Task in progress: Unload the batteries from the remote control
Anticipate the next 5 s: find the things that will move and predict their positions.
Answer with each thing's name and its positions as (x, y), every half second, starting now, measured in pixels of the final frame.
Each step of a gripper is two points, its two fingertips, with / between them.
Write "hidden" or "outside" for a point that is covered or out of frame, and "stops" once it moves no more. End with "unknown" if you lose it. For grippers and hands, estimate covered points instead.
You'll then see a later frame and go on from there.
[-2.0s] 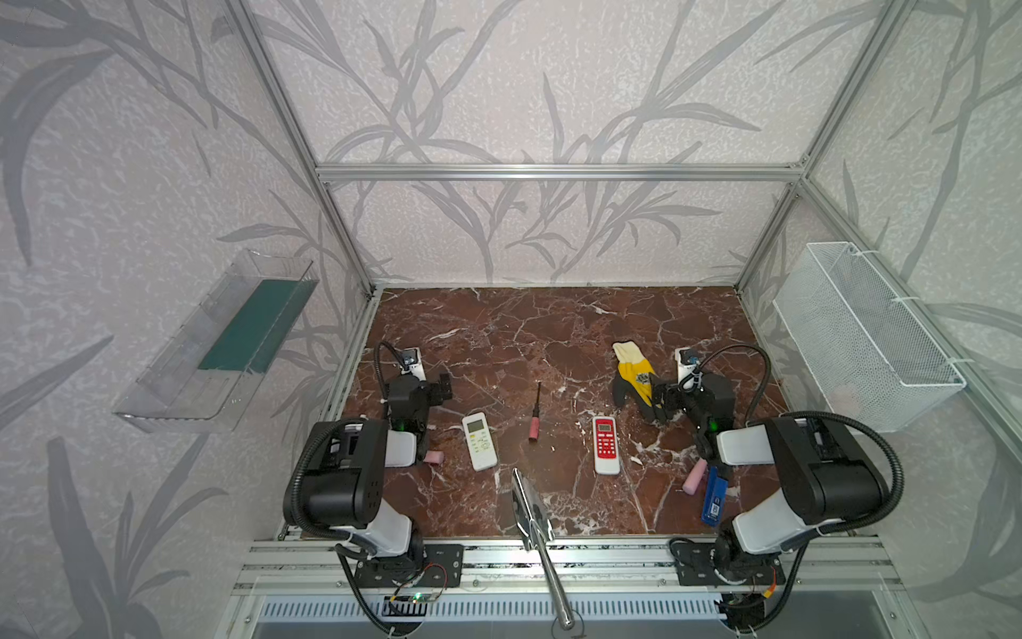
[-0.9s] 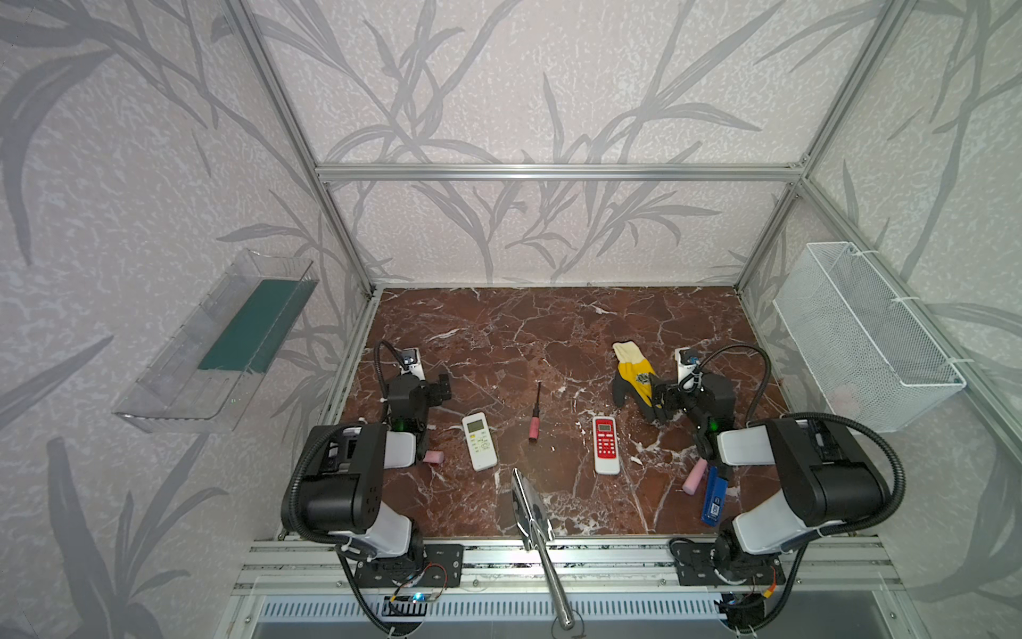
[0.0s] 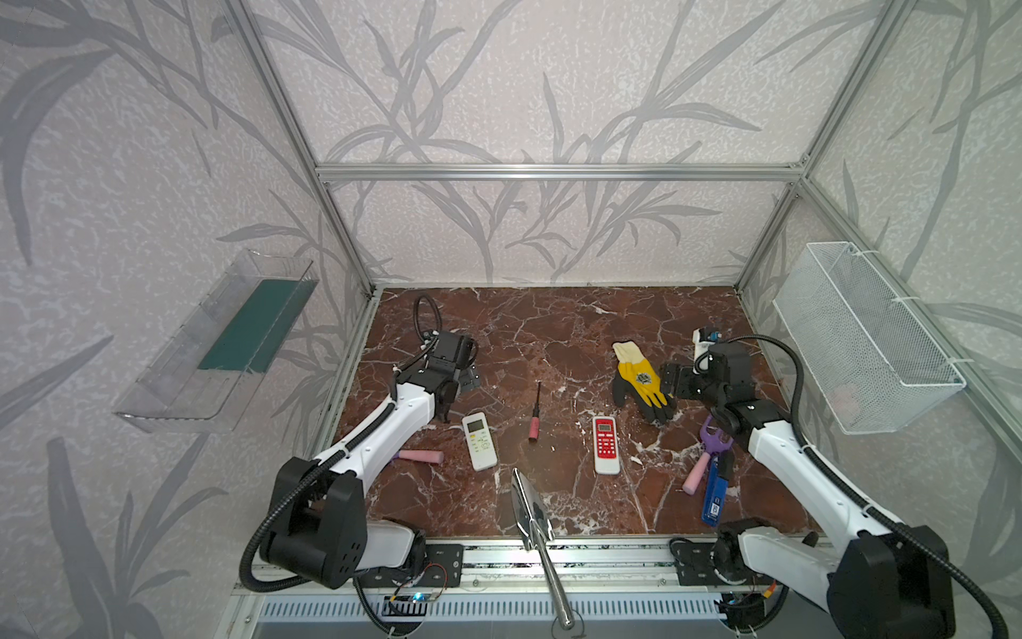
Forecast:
white remote control: (479, 441) (479, 441) (482, 441) (486, 437) (500, 404) (519, 385) (522, 379) (525, 382) (539, 374) (547, 374) (546, 383)
robot's left gripper: (426, 387)/(465, 372) (456, 429)/(494, 412) (463, 443)/(494, 430) (473, 436)/(492, 427) (491, 398)/(509, 388) (509, 381)/(525, 371) (514, 375)/(530, 365) (501, 379)/(531, 358) (496, 367)/(527, 345) (513, 371)/(535, 353) (525, 364)/(530, 359)
robot's right gripper: (660, 367)/(700, 371) (639, 397)/(679, 397) (633, 400)/(672, 399) (624, 399)/(661, 396) (581, 409)/(606, 398) (537, 403)/(554, 395) (528, 395)/(535, 392) (531, 395)/(535, 392) (555, 393)/(559, 388) (559, 384)/(564, 379) (550, 389)/(555, 384)

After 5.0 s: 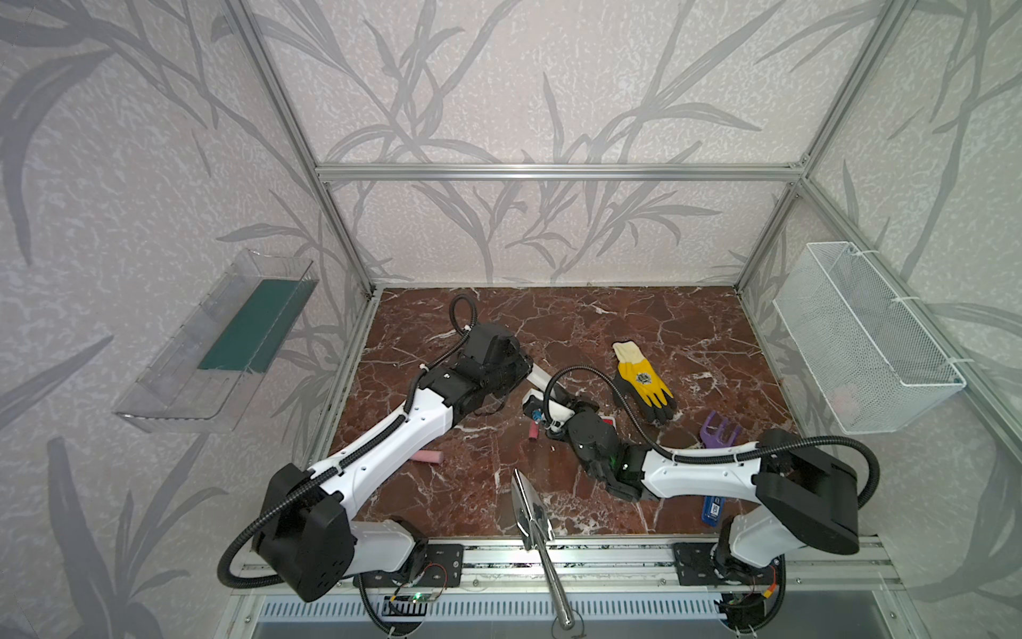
white remote control: (546, 383) (541, 390) (523, 375) (532, 360) stops
white battery cover: hidden hidden (540, 386) (554, 368) (559, 362) stops
robot's left gripper: (525, 363)/(530, 358) (517, 371)/(522, 367) (510, 364)/(513, 361) (517, 346)/(519, 344) stops
robot's right gripper: (551, 389)/(555, 384) (542, 408)/(571, 375) (565, 390)/(595, 379) (556, 374)/(569, 378) (552, 361)/(558, 363) (554, 357)/(557, 358) (558, 357)/(560, 358) (562, 357)/(564, 358) (548, 348)/(551, 350) (552, 351)/(553, 352) (558, 356)/(559, 357)

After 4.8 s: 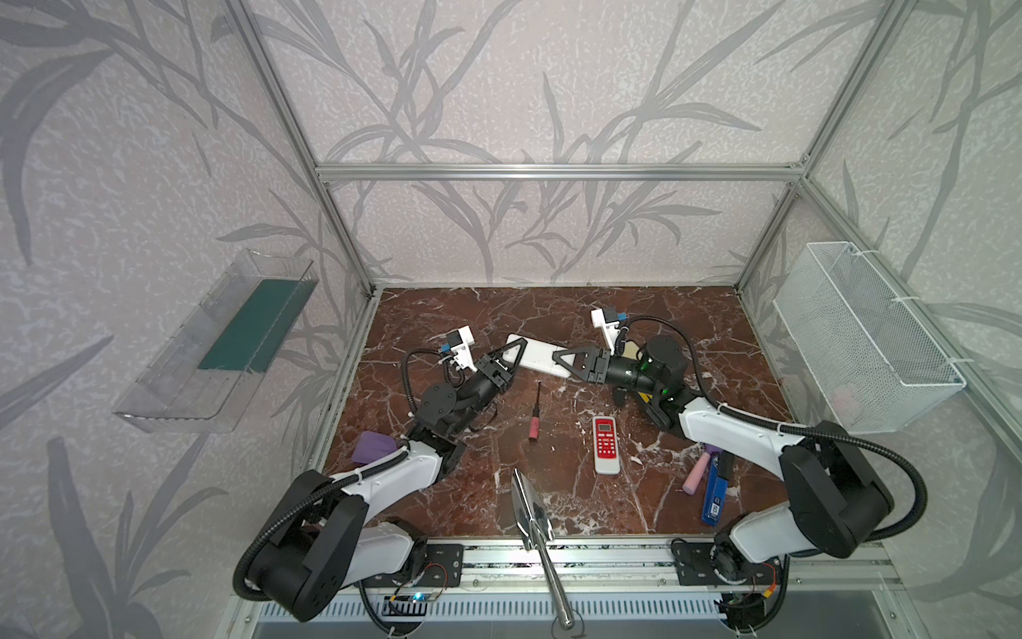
robot's right gripper: (555, 354)/(556, 355) (562, 357)/(564, 358) (560, 356)/(563, 358) (560, 358)/(564, 360) (575, 359)/(581, 359) (565, 353)/(571, 354) (552, 346)/(558, 347) stops

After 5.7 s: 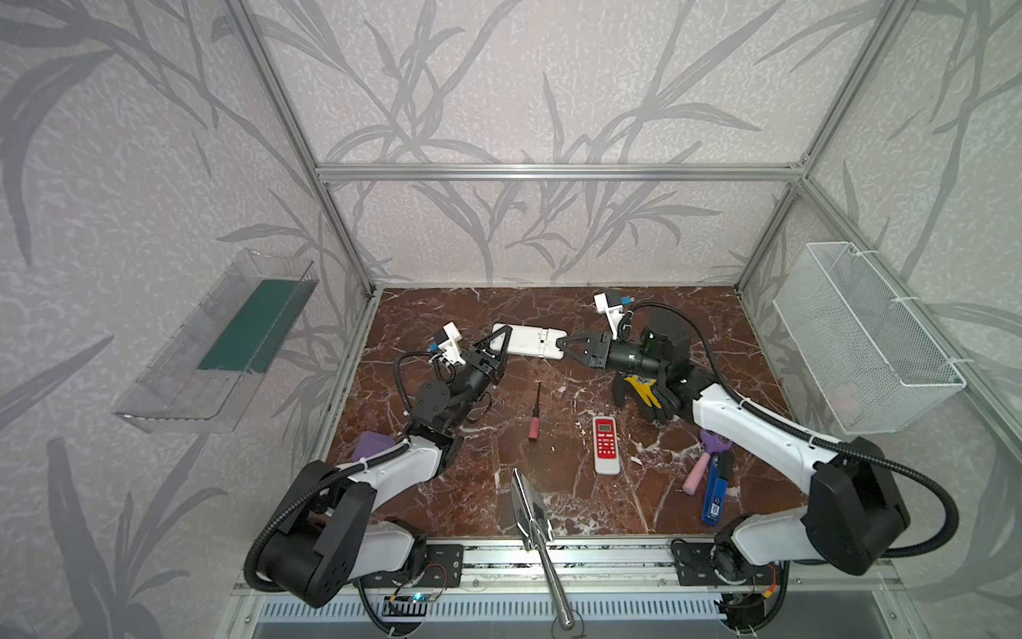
white remote control: (529, 342) (530, 342) (513, 342) (514, 342) (522, 364) (529, 383) (529, 380) (529, 379) (551, 410) (569, 445) (563, 444)
white battery cover: (556, 343) (559, 343) (572, 353) (581, 393) hidden hidden (575, 398) (575, 396) hidden (575, 396) hidden
robot's left gripper: (508, 329)/(507, 326) (507, 328)/(506, 326) (497, 332)/(497, 329) (496, 332)/(496, 329) (507, 361)/(509, 358) (519, 368)/(521, 365) (521, 366)/(523, 364) (520, 367)/(523, 364) (494, 375)/(515, 360) (484, 378)/(509, 363) (483, 378)/(508, 363)
robot's right gripper: (558, 341)/(560, 342) (561, 340)/(562, 341) (569, 342)/(570, 343) (573, 349)/(575, 349) (573, 370)/(584, 363) (540, 405)/(553, 375) (521, 395)/(537, 367) (521, 390)/(532, 371) (545, 420)/(555, 401) (564, 458)/(575, 441) (557, 456)/(567, 438)

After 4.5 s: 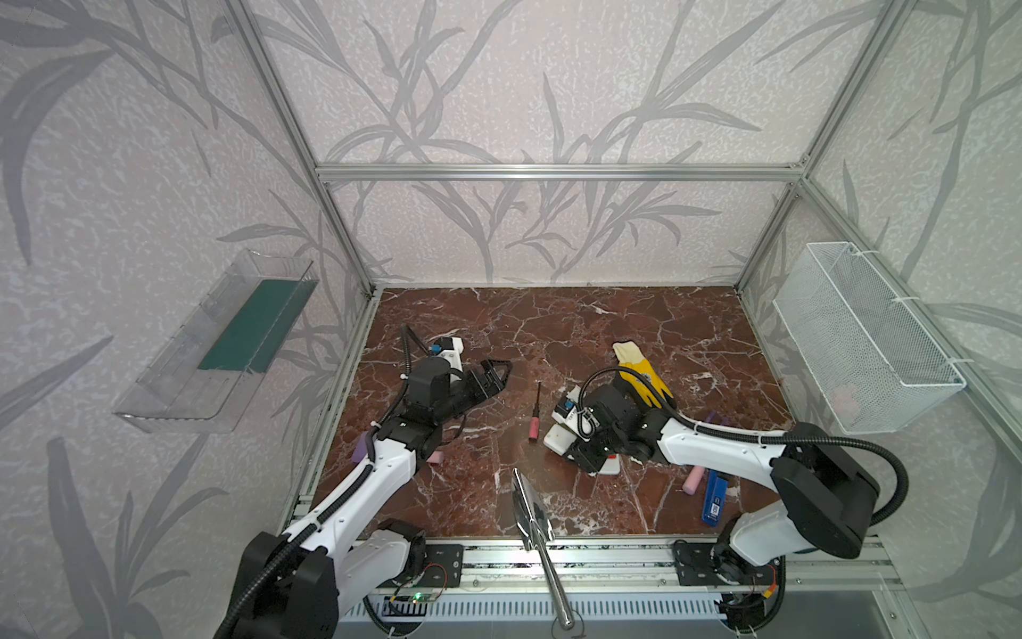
red-handled screwdriver: (535, 414) (535, 414) (538, 414) (541, 414) (541, 414) (541, 414) (541, 414) (541, 414) (536, 412) (535, 406) (542, 372)
robot's left gripper: (484, 378)/(509, 363) (483, 378)/(508, 363) (481, 377)/(506, 362) (481, 378)/(506, 363) (476, 386)/(504, 371) (495, 400)/(529, 396) (519, 402)/(545, 409) (526, 411)/(543, 417) (532, 414)/(539, 417) (532, 409)/(537, 410) (541, 378)/(546, 377)
robot's right gripper: (564, 458)/(575, 441) (556, 455)/(566, 438) (556, 462)/(564, 442) (552, 465)/(558, 442) (549, 459)/(558, 432) (569, 404)/(590, 393) (596, 404)/(619, 400) (602, 409)/(625, 405) (602, 409)/(625, 405) (597, 411)/(619, 406) (595, 399)/(613, 392)

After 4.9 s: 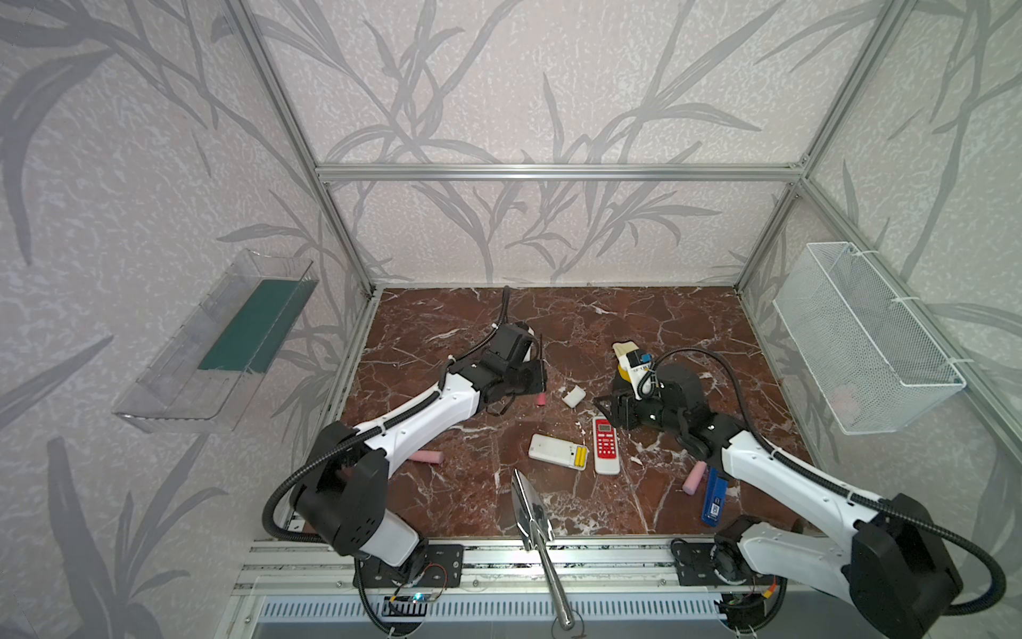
red-handled screwdriver: (541, 374) (545, 362) (546, 356) (543, 355) (545, 353) (545, 353) (545, 351) (545, 350) (555, 356) (583, 376) (598, 398)
robot's left gripper: (540, 377)/(546, 377) (546, 363)/(550, 361) (548, 362)/(551, 358) (548, 362)/(550, 358) (549, 358)/(551, 354) (551, 357)/(553, 353) (551, 357)/(553, 354) (551, 356)/(553, 352) (537, 365)/(549, 344) (508, 364)/(539, 347) (505, 375)/(542, 393)
robot's right gripper: (595, 401)/(613, 394) (579, 400)/(595, 389) (560, 390)/(577, 378) (551, 374)/(566, 363) (551, 376)/(563, 367) (551, 374)/(561, 367) (550, 370)/(559, 364) (551, 370)/(557, 366) (564, 375)/(571, 370) (592, 394)/(599, 388) (611, 417)/(618, 411)

